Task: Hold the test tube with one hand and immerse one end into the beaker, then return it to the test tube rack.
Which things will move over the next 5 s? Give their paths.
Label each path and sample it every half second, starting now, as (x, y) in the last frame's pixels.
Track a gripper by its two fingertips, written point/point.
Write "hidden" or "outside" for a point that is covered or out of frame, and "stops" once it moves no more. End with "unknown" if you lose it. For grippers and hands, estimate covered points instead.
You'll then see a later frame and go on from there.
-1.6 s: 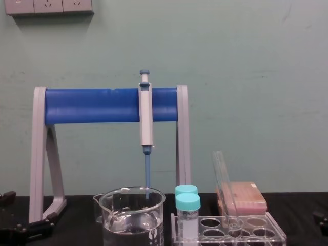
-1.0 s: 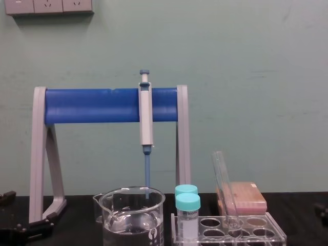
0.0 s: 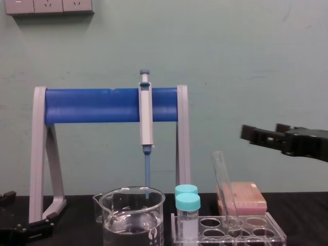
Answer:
glass test tube: (230, 209) (230, 209) (230, 209) (230, 209) (230, 209) (230, 209) (230, 209) (231, 207) (233, 198) (238, 167) (247, 107)
right gripper: (243, 132)/(278, 129) (230, 154)/(263, 149) (216, 176)/(248, 168) (204, 193)/(236, 183) (202, 189)/(233, 179) (203, 189)/(231, 179) (209, 187)/(226, 181) (214, 184)/(224, 180) (216, 172)/(227, 169) (224, 139)/(235, 137) (236, 77)/(247, 77)

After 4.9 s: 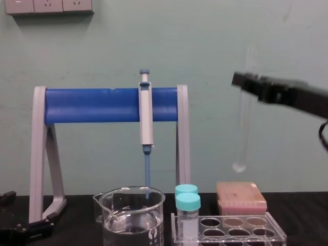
glass test tube: (245, 108) (252, 102) (259, 96) (260, 97) (260, 99) (259, 100) (240, 92) (171, 99) (137, 134) (133, 168) (133, 182)
right gripper: (234, 78)/(246, 78) (241, 73)/(253, 73) (248, 68)/(260, 68) (248, 69)/(261, 69) (248, 71)/(260, 70) (248, 72)/(260, 72) (230, 63)/(242, 63) (160, 69)/(172, 69) (122, 105)/(134, 104) (117, 141)/(129, 139) (117, 157)/(128, 154)

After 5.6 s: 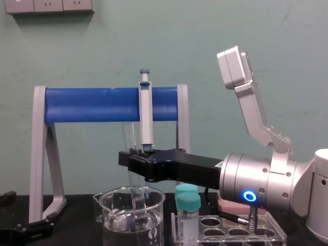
glass test tube: (136, 184) (137, 182) (136, 182) (137, 182) (136, 182) (136, 182) (136, 182) (137, 181) (136, 181) (136, 181) (135, 146)
right gripper: (120, 158)/(131, 155) (121, 156)/(132, 153) (120, 156)/(131, 153) (121, 156)/(132, 152) (121, 156)/(132, 152) (120, 156)/(131, 153) (120, 155)/(131, 152) (121, 154)/(132, 151) (121, 154)/(132, 151) (120, 154)/(131, 151) (120, 119)/(132, 117)

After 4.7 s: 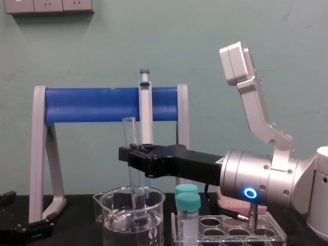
glass test tube: (136, 180) (134, 124) (181, 129) (228, 135) (245, 146) (243, 160) (241, 173) (240, 184) (238, 192) (236, 197) (236, 202)
right gripper: (120, 154)/(131, 151) (120, 95)/(132, 94) (167, 102)/(179, 100) (214, 109)/(226, 106) (232, 119)/(244, 116) (230, 132)/(242, 129) (228, 145)/(239, 142) (226, 156)/(237, 153) (223, 164)/(235, 161) (221, 170)/(232, 167) (221, 176)/(232, 173)

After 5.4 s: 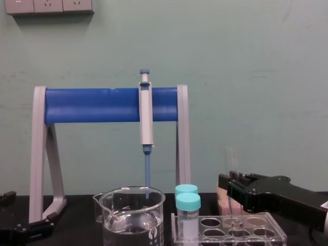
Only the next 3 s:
glass test tube: (236, 206) (235, 208) (233, 208) (230, 209) stops
right gripper: (220, 181)/(231, 177) (219, 183)/(231, 179) (215, 184)/(235, 177) (210, 186)/(239, 175) (230, 184)/(259, 174) (268, 181)/(290, 172) (305, 178)/(322, 170)

